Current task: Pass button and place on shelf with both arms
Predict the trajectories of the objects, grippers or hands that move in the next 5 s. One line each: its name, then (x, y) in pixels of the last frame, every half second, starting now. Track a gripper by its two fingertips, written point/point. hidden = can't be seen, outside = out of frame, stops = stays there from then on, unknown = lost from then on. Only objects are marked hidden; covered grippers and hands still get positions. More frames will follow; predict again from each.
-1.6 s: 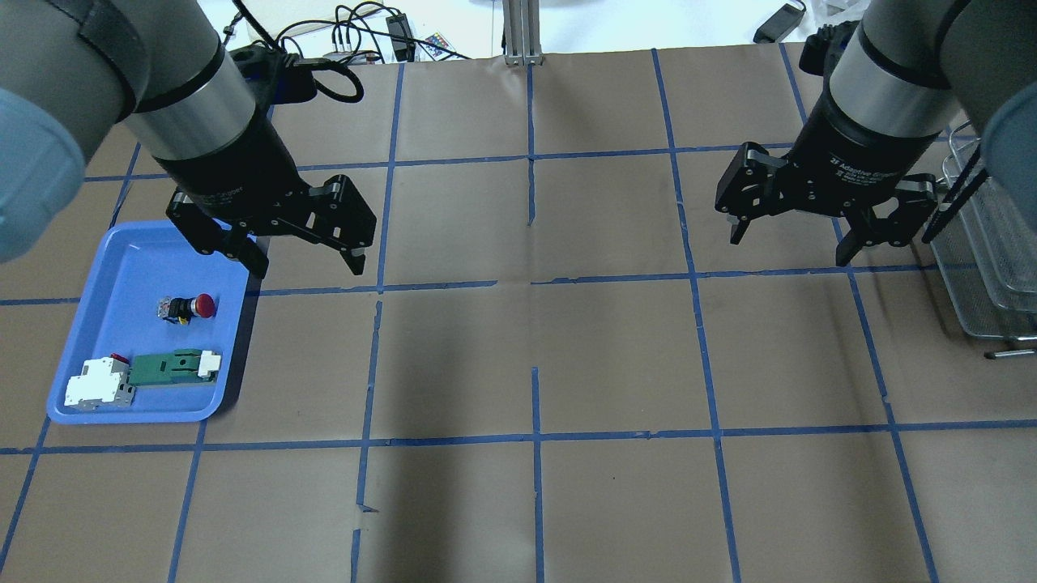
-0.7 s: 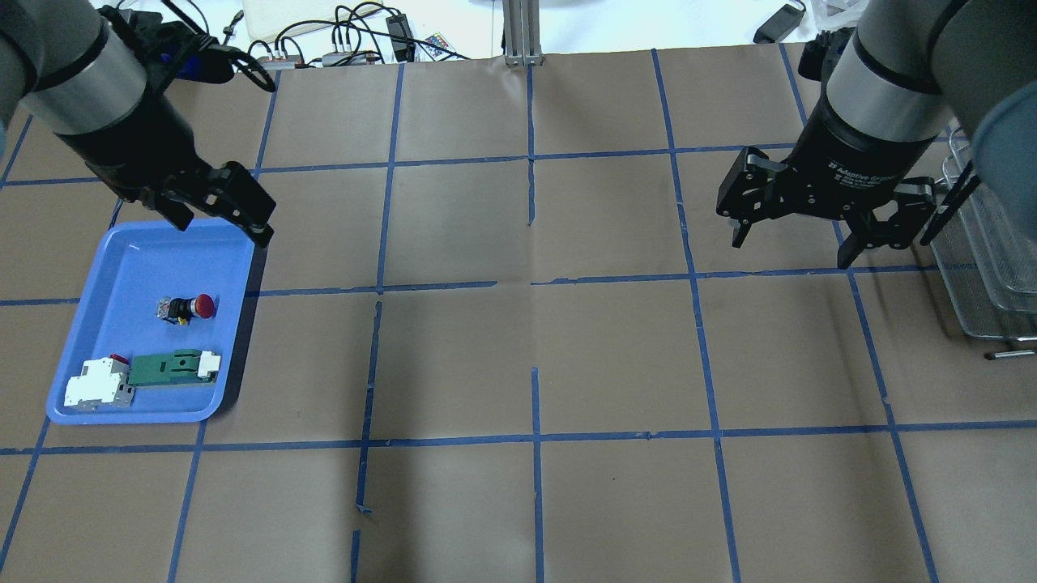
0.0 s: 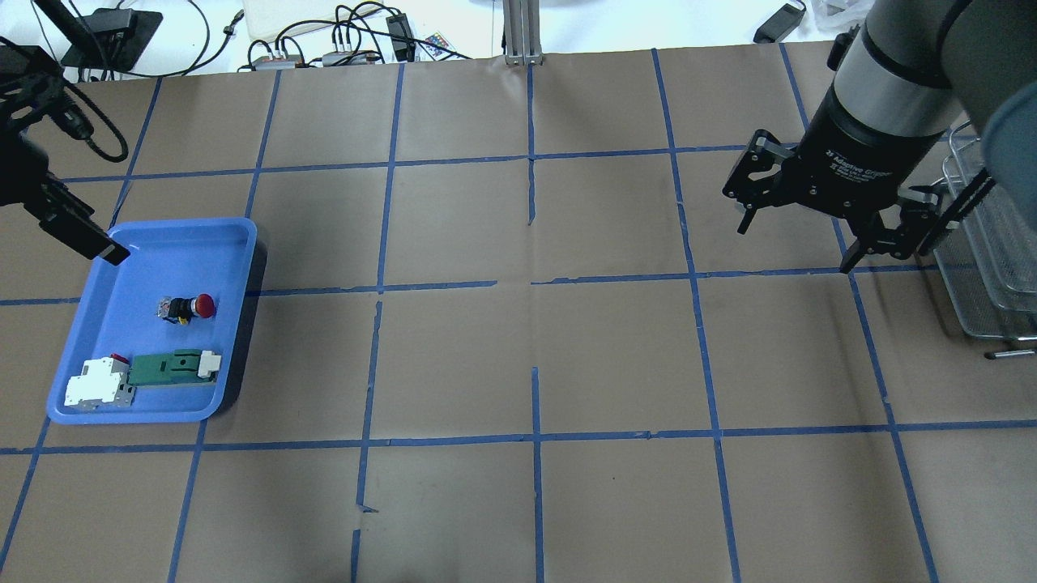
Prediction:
red push button: (186, 308) (186, 308) (186, 308) (186, 308) (186, 308) (186, 308) (186, 308) (188, 300) (189, 290) (271, 242) (370, 203)
robot's left gripper: (87, 217)/(122, 256) (88, 218)/(94, 268) (111, 243)/(99, 296) (127, 253)/(107, 304) (148, 268)/(128, 318) (163, 280)/(143, 329) (172, 287)/(153, 332) (174, 300)/(165, 321) (187, 274)/(178, 296) (244, 233)/(233, 256) (354, 195)/(343, 219)
robot's right gripper: (748, 229)/(841, 264) (757, 215)/(830, 278) (757, 206)/(805, 280) (745, 203)/(774, 275) (744, 203)/(770, 274) (752, 208)/(778, 282) (757, 225)/(786, 300) (759, 226)/(788, 301) (760, 219)/(789, 296) (761, 203)/(788, 278) (751, 169)/(773, 238)

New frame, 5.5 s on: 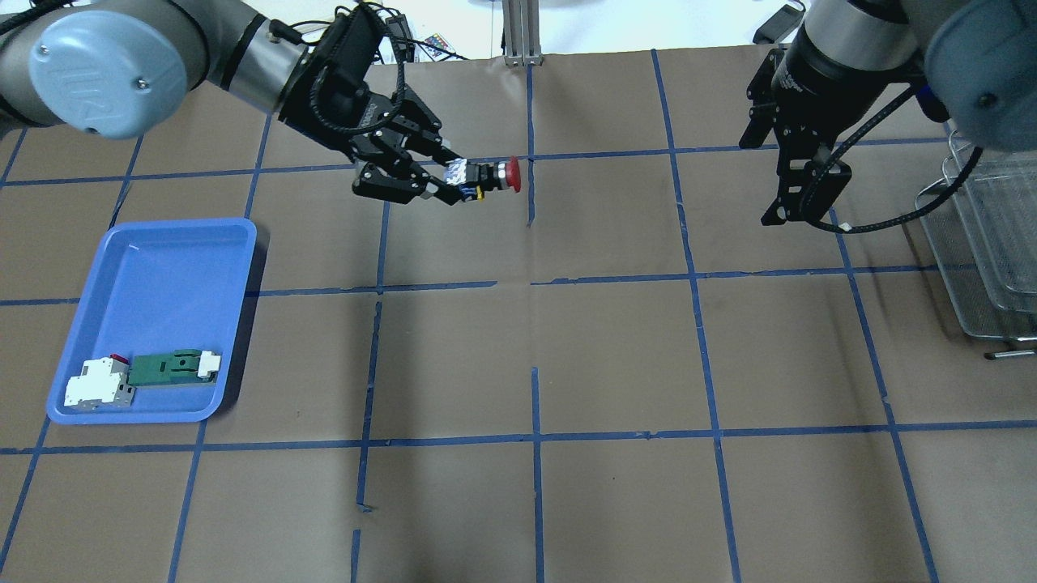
red push button: (483, 175) (582, 156) (598, 152) (600, 148) (596, 146) (597, 146) stops
robot's left gripper: (465, 174)/(458, 200) (566, 156)/(567, 183) (576, 154)/(578, 181) (576, 150)/(578, 177) (574, 145)/(576, 172) (573, 146)/(576, 173) (576, 145)/(579, 172) (577, 145)/(579, 172) (577, 146)/(579, 172) (574, 139)/(578, 178) (564, 124)/(571, 186)
robot's right gripper: (750, 152)/(771, 222) (745, 135)/(763, 208) (725, 136)/(738, 209) (691, 122)/(700, 196) (639, 102)/(643, 175) (619, 108)/(621, 180) (616, 122)/(618, 192) (613, 139)/(615, 189) (612, 147)/(613, 180) (612, 148)/(613, 173) (618, 144)/(619, 169)

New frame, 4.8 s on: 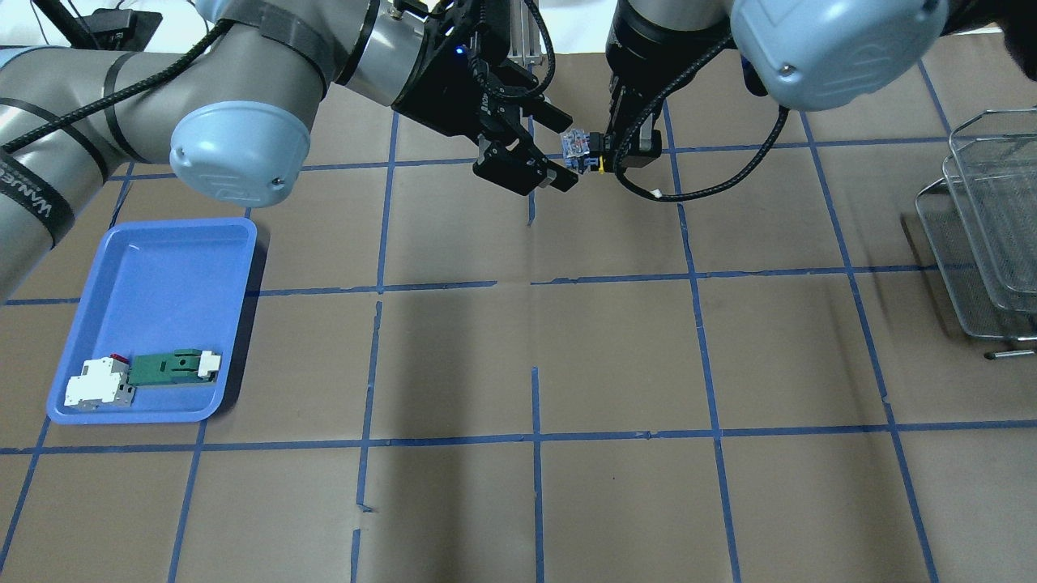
red push button: (601, 149) (612, 145) (642, 139) (735, 130) (829, 122) (916, 119) (992, 138) hidden hidden hidden hidden
robot's left gripper: (568, 129)/(574, 184) (563, 121)/(571, 182) (535, 127)/(555, 179) (465, 139)/(498, 185) (346, 149)/(396, 192) (275, 162)/(348, 187) (260, 172)/(340, 190) (254, 185)/(333, 200) (247, 194)/(328, 204) stops
robot's right gripper: (615, 146)/(616, 171) (622, 142)/(623, 167) (647, 132)/(649, 157) (698, 119)/(703, 144) (808, 107)/(820, 131) (938, 112)/(957, 133) (1031, 124)/outside outside outside outside outside

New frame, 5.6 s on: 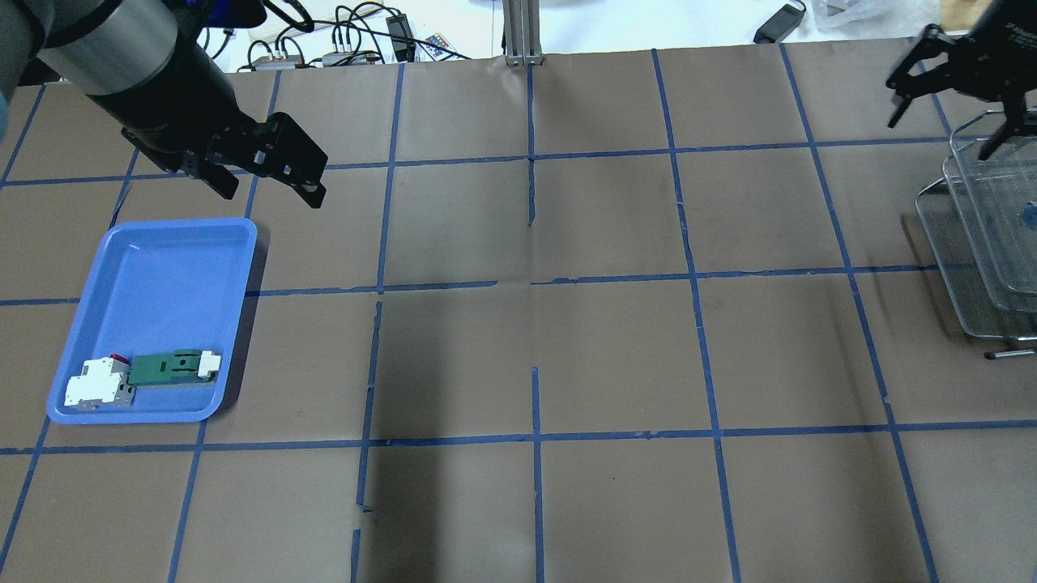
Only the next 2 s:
robot's right gripper: (901, 123)/(986, 152) (730, 175)/(820, 187) (712, 213)/(805, 218) (709, 239)/(802, 241) (723, 247)/(816, 246)

